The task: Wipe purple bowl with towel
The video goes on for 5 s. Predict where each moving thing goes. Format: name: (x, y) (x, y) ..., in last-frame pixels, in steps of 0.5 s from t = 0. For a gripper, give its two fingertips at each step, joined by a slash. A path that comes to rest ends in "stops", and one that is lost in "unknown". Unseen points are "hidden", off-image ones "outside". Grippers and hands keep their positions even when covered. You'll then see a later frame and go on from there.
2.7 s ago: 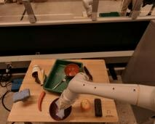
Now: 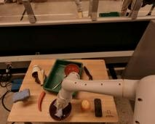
small light blue towel: (58, 110) (59, 112) (60, 114) (61, 113) (61, 110) (56, 109) (55, 111) (55, 113) (62, 113) (65, 110) (63, 108)
robot's right gripper: (59, 109)/(58, 109) (56, 111)/(55, 112) (58, 115)/(57, 116) (64, 112)/(62, 113) (61, 108)/(60, 108) (56, 106)/(55, 106) (53, 109)/(52, 110) (56, 113)/(55, 113) (62, 113)/(61, 114) (65, 109)/(64, 109) (64, 105)/(63, 106)

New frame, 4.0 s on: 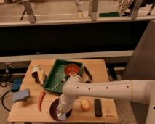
purple bowl: (61, 110) (61, 109) (62, 109) (61, 109) (59, 108) stops
small light blue towel: (62, 113) (65, 110) (63, 108) (58, 109) (54, 110) (58, 111) (61, 109) (58, 108) (53, 108) (52, 110) (56, 111)
robot's right gripper: (62, 113)/(61, 114) (65, 109)/(64, 109) (64, 105)/(63, 106) (54, 106)/(53, 106) (50, 111)/(49, 111) (60, 111)/(59, 111) (63, 107)/(62, 108) (60, 105)/(59, 105) (53, 105)/(52, 105) (50, 110)/(49, 110) (57, 112)/(56, 112)

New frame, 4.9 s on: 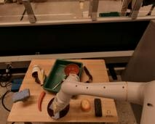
purple bowl: (58, 108) (60, 108) (61, 108) (62, 107) (61, 108) (60, 109) stops
small light blue towel: (54, 111) (57, 110) (60, 107) (56, 107) (56, 109) (56, 112) (61, 112) (63, 110) (60, 109) (54, 110) (54, 113)
robot's right gripper: (55, 112)/(54, 112) (63, 110)/(62, 110) (63, 104)/(62, 105) (56, 105)/(55, 105) (54, 109)/(53, 109) (57, 113)/(56, 113) (64, 112)/(63, 112) (64, 108)/(63, 109) (60, 106)/(59, 107) (54, 109)/(53, 109) (54, 114)/(53, 114)

